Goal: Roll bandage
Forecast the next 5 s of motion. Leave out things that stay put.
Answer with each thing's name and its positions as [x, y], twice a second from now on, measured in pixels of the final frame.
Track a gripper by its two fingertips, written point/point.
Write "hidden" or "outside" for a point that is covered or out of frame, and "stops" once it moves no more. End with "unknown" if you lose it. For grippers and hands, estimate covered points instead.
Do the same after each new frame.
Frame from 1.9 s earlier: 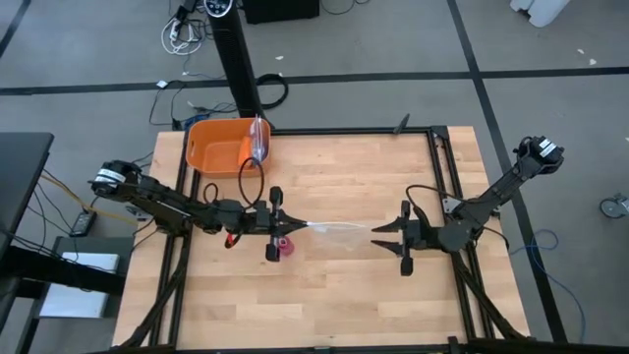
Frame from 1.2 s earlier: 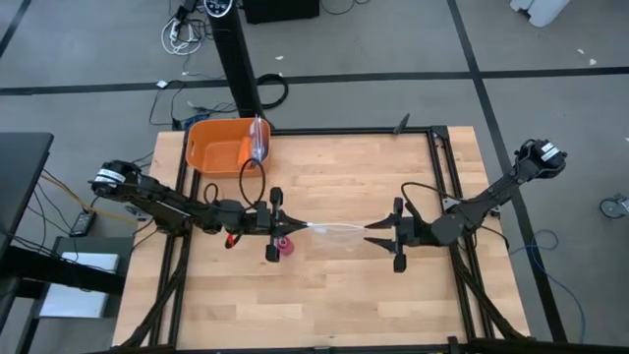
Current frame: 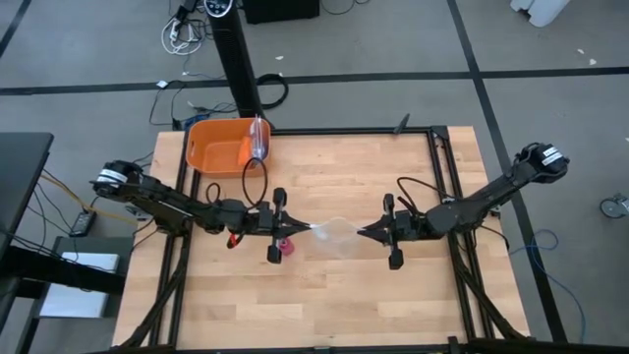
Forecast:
clear zip bag: [334, 237] [326, 240] [320, 245] [324, 243] [331, 238] [333, 236] [335, 235] [337, 234] [332, 226] [331, 230] [333, 233]
robot's left gripper: [311, 226]/[311, 226] [322, 229]/[322, 229] [324, 230]/[324, 230] [324, 231]/[324, 231] [324, 225]/[324, 225] [323, 222]/[323, 222] [321, 221]/[321, 221] stops
robot's right gripper: [358, 232]/[358, 231] [339, 230]/[339, 230] [332, 230]/[332, 230] [340, 233]/[340, 233] [347, 232]/[347, 232] [348, 229]/[348, 229] [347, 227]/[347, 227] [345, 228]/[345, 228] [338, 224]/[338, 223] [351, 231]/[350, 223] [373, 228]/[372, 216]

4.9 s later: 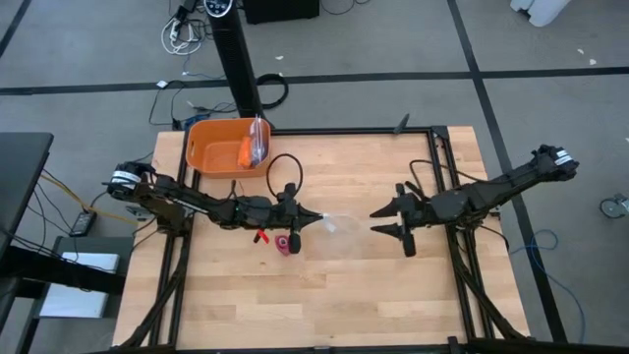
robot's right gripper: [371, 229]/[370, 217] [357, 212]/[357, 208] [341, 220]/[341, 219] [336, 228]/[335, 227] [337, 223]/[337, 213] [332, 218]/[332, 218] [331, 228]/[331, 216] [330, 231]/[330, 230] [331, 235]/[330, 223] [336, 231]/[335, 215] [333, 228]/[332, 212]

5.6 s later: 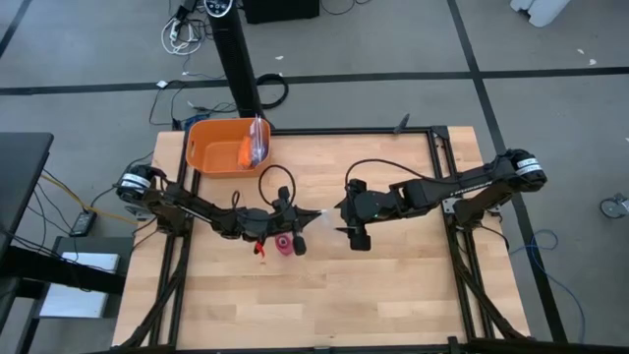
clear zip bag: [327, 226] [320, 207] [312, 189] [304, 182] [304, 181] [304, 182] [303, 186] [301, 195] [300, 199] [299, 203] [298, 207]
pink bandage roll: [284, 245] [284, 245] [284, 245] [284, 245] [284, 245] [284, 245] [290, 232] [312, 186] [312, 189] stops
robot's left gripper: [321, 213]/[321, 213] [321, 204]/[321, 204] [295, 185]/[295, 185] [281, 183]/[281, 183] [281, 183]/[281, 183] [281, 183]/[281, 183] [282, 186]/[282, 186] [285, 193]/[285, 193] [286, 194]/[286, 194] [287, 194]/[287, 194] [293, 197]/[293, 197]
robot's right gripper: [336, 229]/[335, 208] [346, 223]/[347, 200] [310, 257]/[308, 235] [285, 252]/[287, 229] [282, 251]/[285, 229] [282, 250]/[285, 232] [287, 242]/[287, 238] [310, 186]/[310, 181] [306, 190]/[306, 186] [310, 189]/[310, 185] [312, 201]/[311, 197]

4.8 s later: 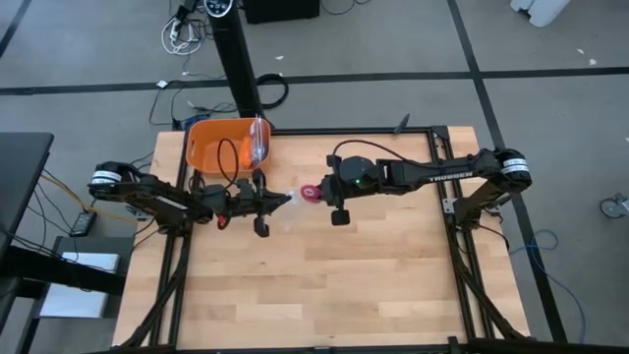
clear zip bag: [298, 206] [299, 208] [300, 217] [302, 224] [303, 231] [308, 233] [312, 231] [316, 232] [320, 236] stops
pink bandage roll: [312, 194] [314, 192] [317, 205] [320, 211] [321, 218] [324, 223] [327, 226] [331, 227] [336, 228] stops
robot's left gripper: [291, 197]/[291, 197] [295, 200]/[295, 200] [297, 200]/[297, 200] [306, 209]/[306, 209] [307, 206]/[307, 206] [307, 207]/[307, 208] [308, 206]/[308, 206] [315, 202]/[315, 202] [312, 189]/[312, 189] [315, 212]/[315, 214] [316, 215]/[315, 226]
robot's right gripper: [311, 196]/[311, 191] [313, 194]/[313, 190] [316, 209]/[315, 205] [319, 208]/[319, 205] [320, 222]/[319, 218] [326, 229]/[324, 225] [326, 228]/[324, 225] [331, 225]/[331, 222] [336, 233]/[335, 229] [340, 229]/[339, 225] [340, 229]/[339, 225]

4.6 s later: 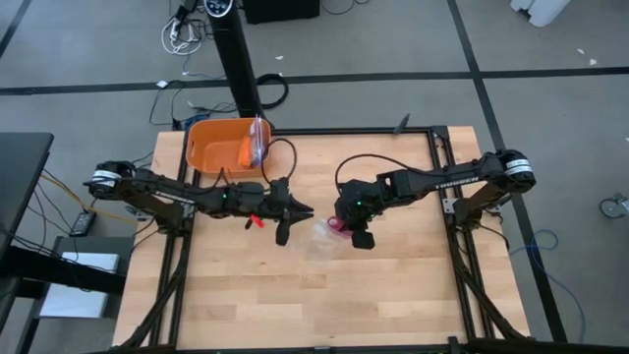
clear zip bag: [323, 239] [323, 239] [324, 239] [325, 237] [327, 233] [327, 231] [325, 232] [324, 234] [329, 230] [333, 218] [323, 217]
pink bandage roll: [340, 228] [340, 228] [340, 228] [342, 227] [343, 226] [344, 224] [344, 224] [343, 224] [345, 221] [343, 210] [329, 211]
robot's left gripper: [313, 211]/[314, 215] [316, 215]/[316, 226] [323, 220]/[323, 227] [323, 217]/[323, 218] [325, 216]/[325, 216] [327, 214]/[327, 214] [330, 213]/[330, 213] [331, 212]/[331, 212] [333, 210]/[333, 210] [322, 212]/[322, 212] [299, 207]/[299, 207]
robot's right gripper: [340, 230]/[340, 226] [339, 229]/[339, 225] [341, 230]/[340, 226] [342, 231]/[341, 227] [343, 231]/[343, 227] [344, 227]/[343, 223] [345, 224]/[344, 221] [341, 226]/[341, 223] [345, 230]/[344, 217] [354, 212]/[354, 196] [352, 218]/[352, 202]

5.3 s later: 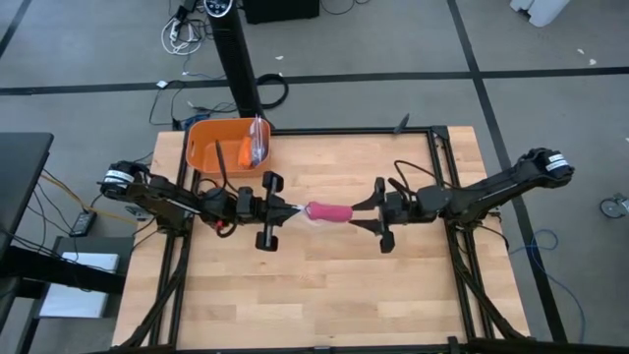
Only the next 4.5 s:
pink bandage roll: [329, 212] [331, 210] [333, 207] [333, 206] [336, 213] [333, 217] [330, 218] [329, 223] stops
robot's left gripper: [299, 207]/[299, 207] [299, 206]/[299, 206] [301, 206]/[301, 206] [310, 207]/[310, 207] [310, 216]/[310, 216] [309, 216]/[309, 217] [311, 215]/[311, 215] [311, 216]/[311, 216] [319, 220]/[319, 220] [320, 219]/[320, 219]
robot's right gripper: [349, 221]/[348, 209] [343, 226]/[341, 216] [349, 216]/[349, 216] [350, 213]/[350, 213] [354, 216]/[354, 216] [364, 219]/[364, 209] [336, 221]/[336, 220] [322, 218]/[322, 218] [327, 218]/[327, 218] [331, 221]/[331, 221]

